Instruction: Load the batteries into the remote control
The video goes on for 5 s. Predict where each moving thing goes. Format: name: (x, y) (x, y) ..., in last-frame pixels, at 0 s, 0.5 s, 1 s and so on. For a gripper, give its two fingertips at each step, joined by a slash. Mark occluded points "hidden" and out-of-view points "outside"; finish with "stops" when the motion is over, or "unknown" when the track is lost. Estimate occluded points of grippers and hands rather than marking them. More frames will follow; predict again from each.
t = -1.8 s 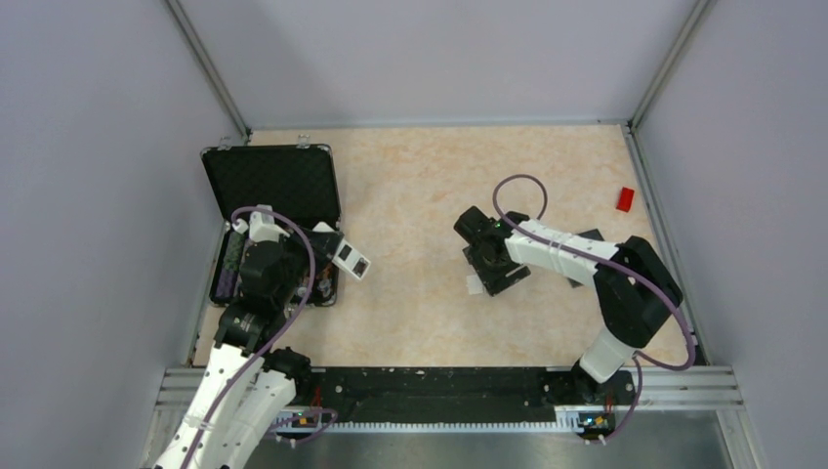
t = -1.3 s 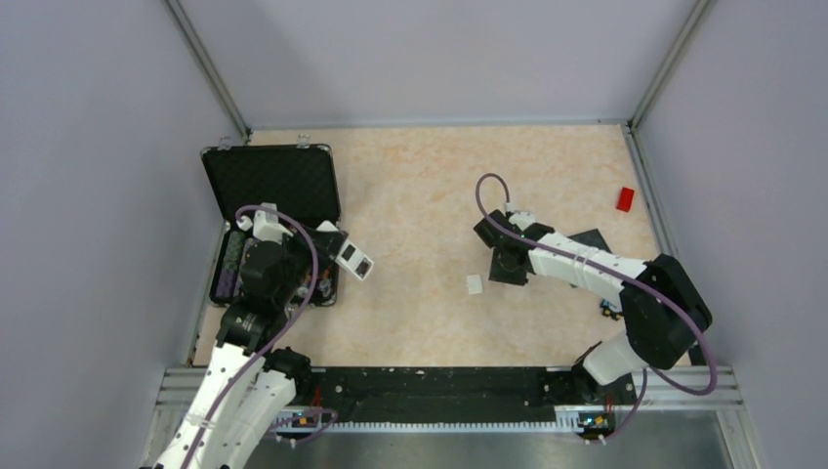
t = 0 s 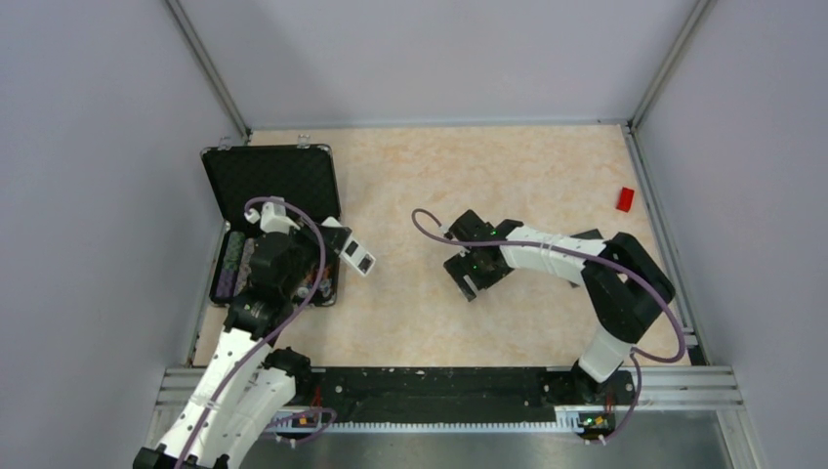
white remote control: (349, 246) (348, 238) (343, 232) (334, 229) (332, 228) (332, 230) (332, 232) (332, 234) stops
left gripper: (351, 232)/(335, 250) (349, 223)/(335, 243) (344, 218)/(330, 237) (334, 215)/(320, 234) (332, 214)/(318, 234) (332, 216)/(318, 235) (332, 218)/(318, 237) (332, 220)/(318, 239) stops
right gripper: (470, 301)/(484, 288) (466, 295)/(474, 286) (463, 297)/(470, 290) (462, 299)/(470, 293) (465, 299)/(473, 294) (462, 300)/(470, 295) (459, 300)/(467, 295) (456, 301)/(464, 296) (453, 301)/(461, 296) stops

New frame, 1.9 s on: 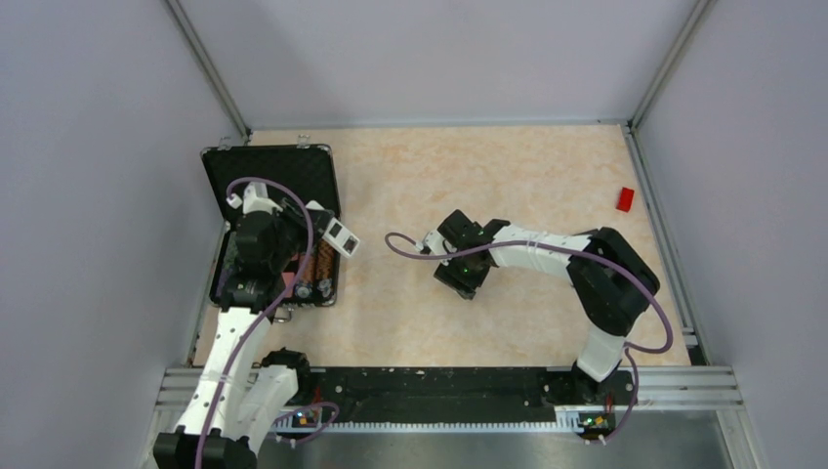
white remote control: (333, 228) (332, 230) (332, 232) (332, 233) (332, 235) (331, 237) (331, 239) (331, 240) stops
left gripper: (333, 214)/(318, 233) (332, 216)/(318, 235) (332, 218)/(318, 237) (332, 220)/(318, 239) (332, 222)/(318, 240) (332, 224)/(318, 242) (332, 226)/(318, 244) (331, 228)/(318, 246) stops
right gripper: (466, 299)/(474, 294) (463, 300)/(471, 295) (460, 300)/(468, 295) (457, 301)/(465, 295) (454, 301)/(462, 296) (451, 302)/(459, 296) (448, 302)/(456, 297) (445, 303)/(453, 297) (442, 303)/(450, 298) stops

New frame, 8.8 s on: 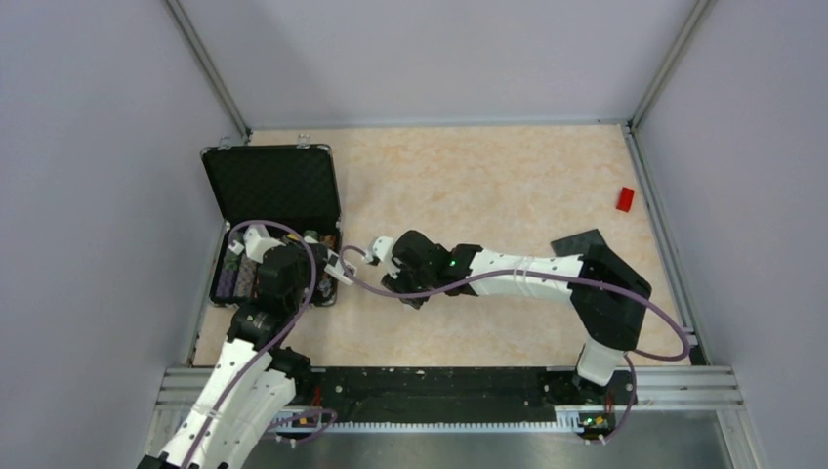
white remote control: (329, 259) (327, 250) (326, 241) (325, 232) (323, 223) (322, 213) (320, 204) stops
left gripper: (330, 249)/(318, 264) (328, 239)/(317, 257) (326, 228)/(315, 249) (323, 218)/(313, 241) (321, 208)/(311, 234) (319, 198)/(310, 226) (317, 188)/(308, 219) stops
right gripper: (414, 308)/(423, 302) (404, 291)/(412, 286) (393, 273)/(401, 270) (383, 255)/(390, 254) (373, 237)/(379, 238) (362, 220)/(368, 222) (352, 202)/(357, 206) (345, 190)/(349, 195) stops

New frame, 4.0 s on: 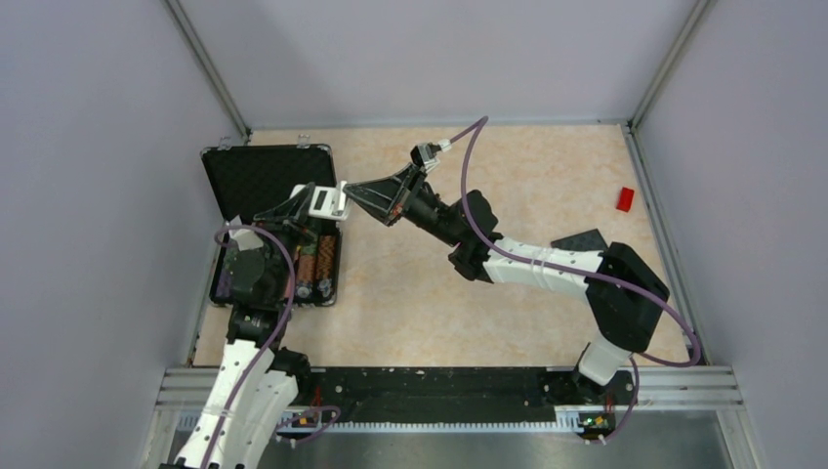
right gripper: (344, 189)/(348, 194) (345, 191)/(349, 196) (346, 193)/(350, 198) (347, 195)/(351, 200) (348, 197)/(352, 202) (349, 199)/(352, 204) (349, 201)/(353, 206) (350, 202)/(354, 208) stops

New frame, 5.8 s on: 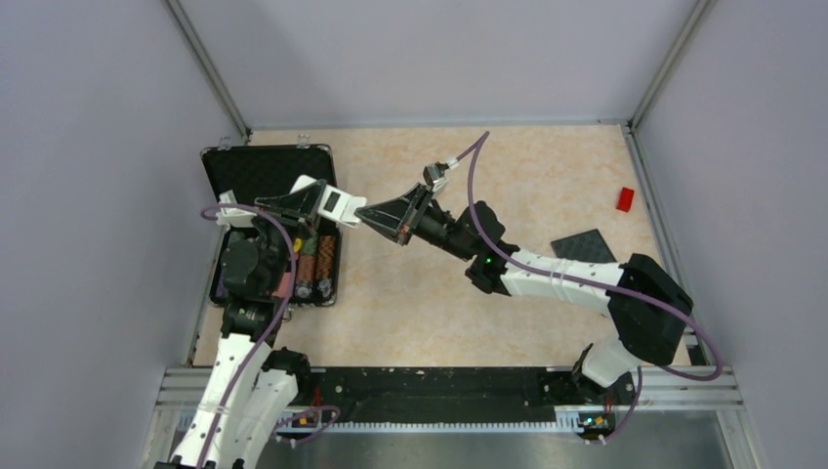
white remote control: (329, 200) (329, 202) (330, 204) (330, 206) (331, 208) (332, 210) (332, 212) (332, 210) (330, 207) (320, 212) (308, 220)
left gripper: (325, 183)/(312, 212) (326, 185)/(313, 214) (326, 187)/(313, 217) (327, 189)/(314, 219) (328, 191)/(315, 221) (329, 193)/(316, 223) (330, 195)/(317, 225) (328, 193)/(316, 223) (325, 189)/(313, 219) (316, 194)/(305, 224) (304, 203)/(295, 231)
right gripper: (354, 211)/(358, 216) (354, 213)/(358, 218) (353, 214)/(357, 220) (352, 215)/(357, 221) (351, 217)/(356, 223) (350, 218)/(355, 224) (350, 220)/(355, 226) (354, 223)/(360, 232) (361, 228)/(369, 239) (363, 240)/(373, 248) (364, 252)/(374, 257)

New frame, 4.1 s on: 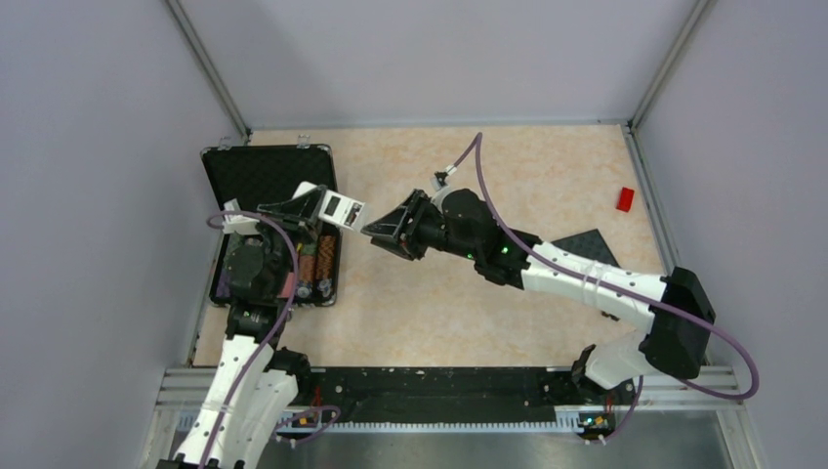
white remote control: (330, 206) (318, 214) (306, 222) (294, 230) (282, 238) (276, 242) (278, 241) (265, 243) (277, 243) (295, 243) (314, 245)
small white battery cover: hidden hidden hidden hidden hidden hidden (365, 269) hidden hidden hidden (477, 298)
left gripper: (325, 188)/(313, 218) (313, 196)/(303, 225) (302, 204)/(293, 232) (291, 213)/(283, 240) (279, 221)/(273, 247) (274, 225)/(269, 251) (277, 224)/(270, 252) (263, 225)/(257, 253) (275, 225)/(269, 253) (294, 226)/(286, 253) (313, 227)/(303, 255)
right gripper: (362, 229)/(371, 241) (363, 242)/(373, 250) (364, 255)/(375, 259) (366, 268)/(376, 268) (367, 280)/(378, 277) (376, 285)/(388, 279) (392, 284)/(414, 277) (352, 287)/(376, 277) (398, 286)/(424, 285) (469, 293)/(494, 297) (490, 313)/(519, 295)

